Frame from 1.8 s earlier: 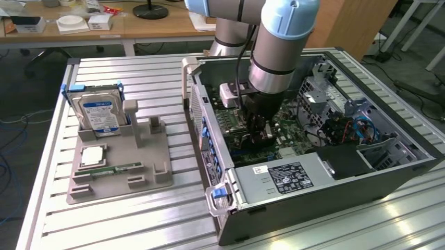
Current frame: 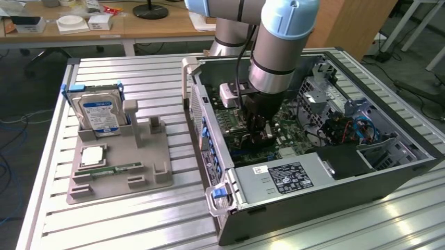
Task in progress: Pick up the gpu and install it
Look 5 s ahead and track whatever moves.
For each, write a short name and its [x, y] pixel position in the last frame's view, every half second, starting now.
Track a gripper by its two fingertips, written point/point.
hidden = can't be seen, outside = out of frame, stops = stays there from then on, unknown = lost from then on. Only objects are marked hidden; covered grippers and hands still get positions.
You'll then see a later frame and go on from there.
gripper: [248, 141]/[251, 146] [248, 141]/[251, 146] [248, 141]/[251, 146] [248, 141]/[251, 146] [248, 141]/[250, 146] [248, 139]/[251, 147] [248, 139]/[251, 146] [249, 137]/[252, 144] [250, 134]/[254, 141] [252, 130]/[255, 138] [253, 130]/[256, 136]

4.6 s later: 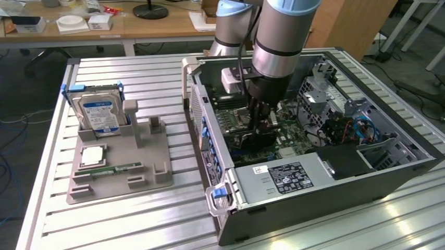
gripper: [252, 130]/[256, 137] [253, 130]/[255, 136] [254, 133]/[254, 133] [254, 133]/[254, 133] [254, 133]/[254, 133] [254, 133]/[254, 133] [258, 132]/[258, 132] [262, 132]/[262, 132] stops

